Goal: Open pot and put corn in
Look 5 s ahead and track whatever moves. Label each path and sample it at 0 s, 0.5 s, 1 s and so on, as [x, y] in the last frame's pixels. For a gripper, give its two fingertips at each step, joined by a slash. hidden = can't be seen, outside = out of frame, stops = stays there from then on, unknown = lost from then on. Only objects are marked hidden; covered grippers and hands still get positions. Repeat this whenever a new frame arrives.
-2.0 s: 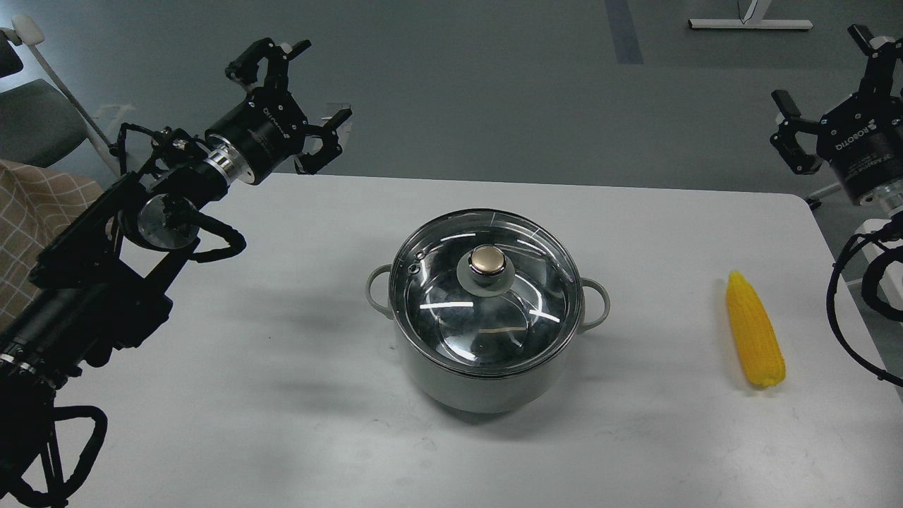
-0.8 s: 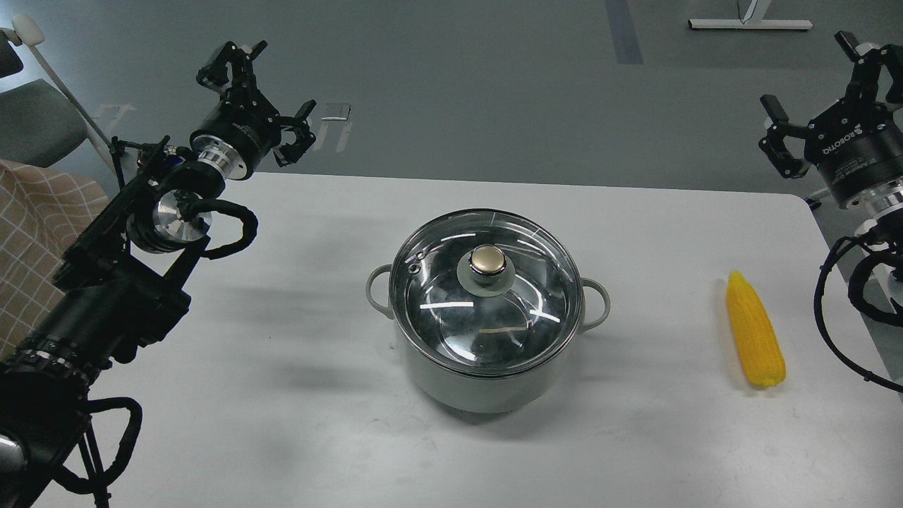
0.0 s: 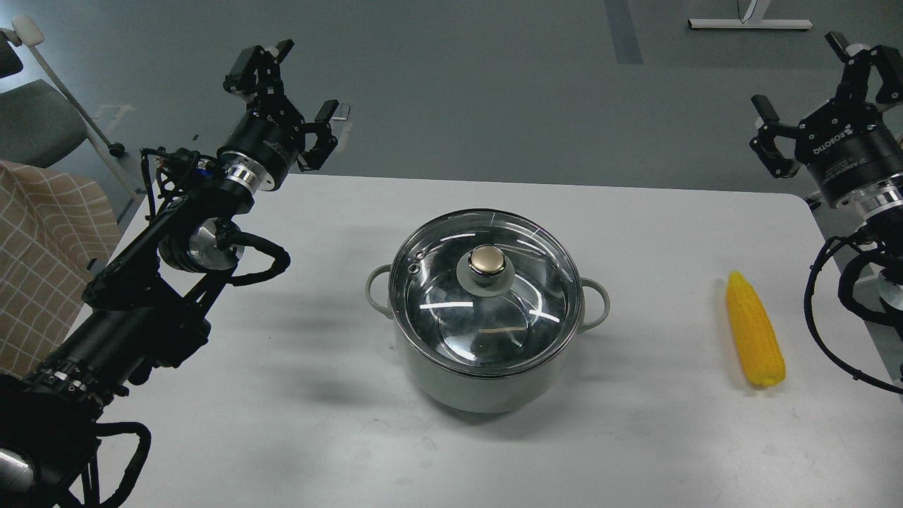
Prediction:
glass lid with gold knob: [485, 292] [485, 292] [485, 292] [485, 292] [485, 292] [485, 292] [485, 292] [489, 295] [496, 269] [324, 206] [252, 234]
robot's left gripper: [285, 44]/[328, 98] [301, 28]/[340, 85] [427, 18]/[413, 55] [540, 231]/[510, 167] [519, 275]/[493, 217] [509, 287]/[485, 231] [508, 279]/[492, 245] [504, 274]/[499, 264] [503, 239]/[503, 239] [346, 180]/[346, 180] [254, 205]/[254, 205]
robot's right gripper: [832, 41]/[761, 98] [838, 40]/[768, 97] [848, 38]/[777, 95] [850, 38]/[778, 95] [850, 42]/[778, 99] [849, 43]/[778, 100] [854, 43]/[782, 100] stops

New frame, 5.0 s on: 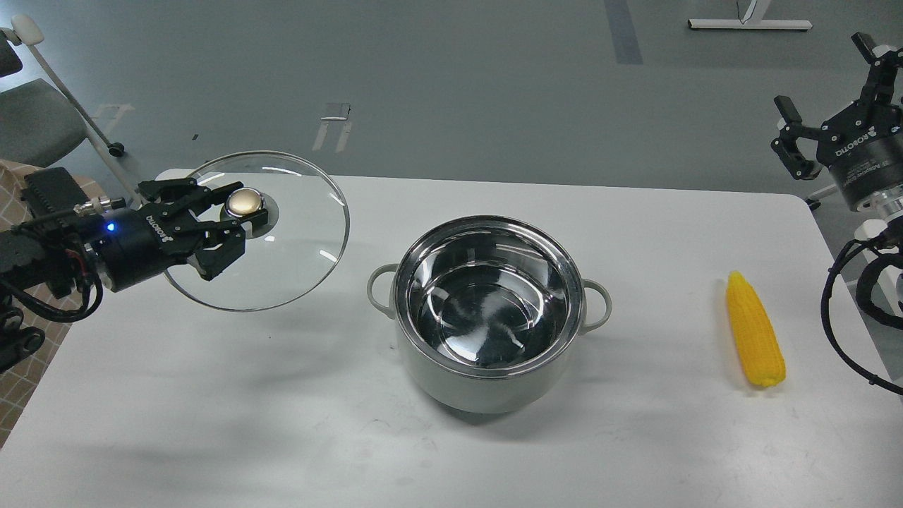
glass lid with gold knob: [255, 230] [230, 269] [226, 286] [227, 293] [221, 300] [218, 307] stops
robot's left gripper: [258, 202]/[258, 202] [230, 239]/[230, 239] [222, 260]/[222, 260] [225, 264]/[225, 264] [227, 274]/[207, 267] [224, 281]/[201, 273] [228, 293]/[190, 281] [193, 187]/[146, 181] [185, 10]/[193, 61] [259, 20]/[271, 74] [270, 20]/[283, 75]
robot's right gripper: [857, 42]/[784, 99] [856, 46]/[783, 102] [854, 52]/[782, 107] [853, 53]/[781, 109] [852, 54]/[780, 109] [852, 54]/[780, 109] [852, 54]/[780, 109] [857, 50]/[785, 105] [873, 16]/[836, 81] [767, 210]/[810, 224] [746, 290]/[794, 294]

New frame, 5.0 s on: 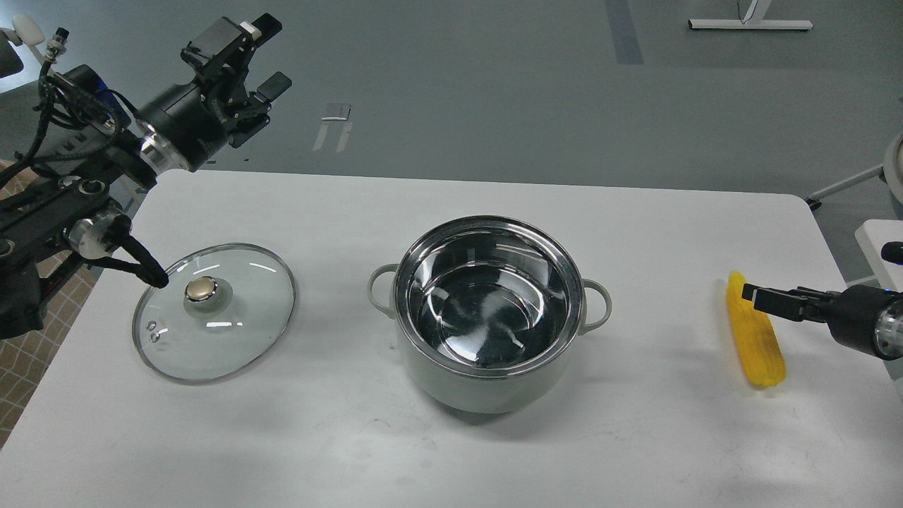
yellow corn cob: [755, 330] [755, 330] [758, 330] [759, 216] [626, 101] [565, 184] [505, 270] [497, 287] [499, 291] [498, 303] [495, 311]
robot's right gripper: [745, 291]/[794, 295] [730, 317]/[775, 320] [746, 335]/[746, 335] [746, 243]/[746, 243] [629, 110]/[629, 110] [505, 206]/[505, 206] [495, 287]/[495, 287] [493, 297]/[497, 293] [491, 304]/[502, 291] [490, 315]/[514, 285] [486, 296]/[518, 260]

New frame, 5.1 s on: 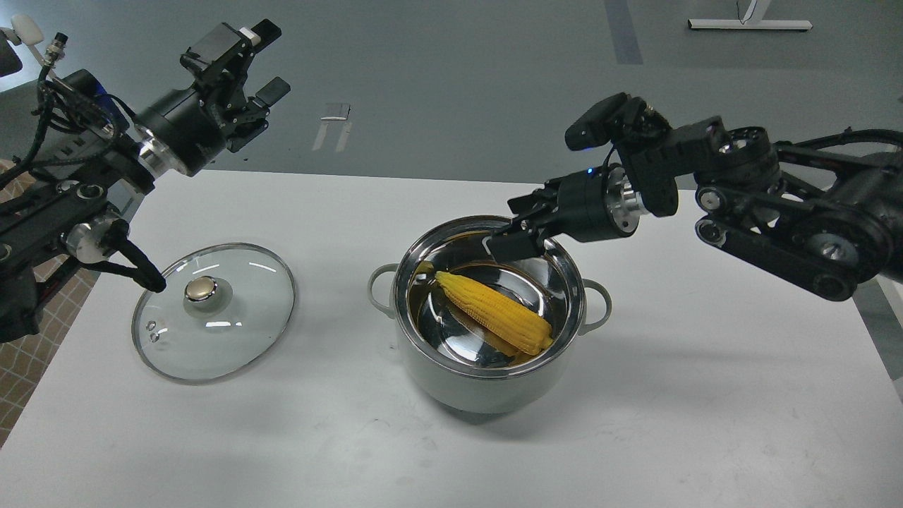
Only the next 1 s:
robot's left gripper: [270, 27]/[282, 80] [263, 1]/[281, 59] outside/[299, 57]
robot's right gripper: [479, 250]/[514, 216] outside outside

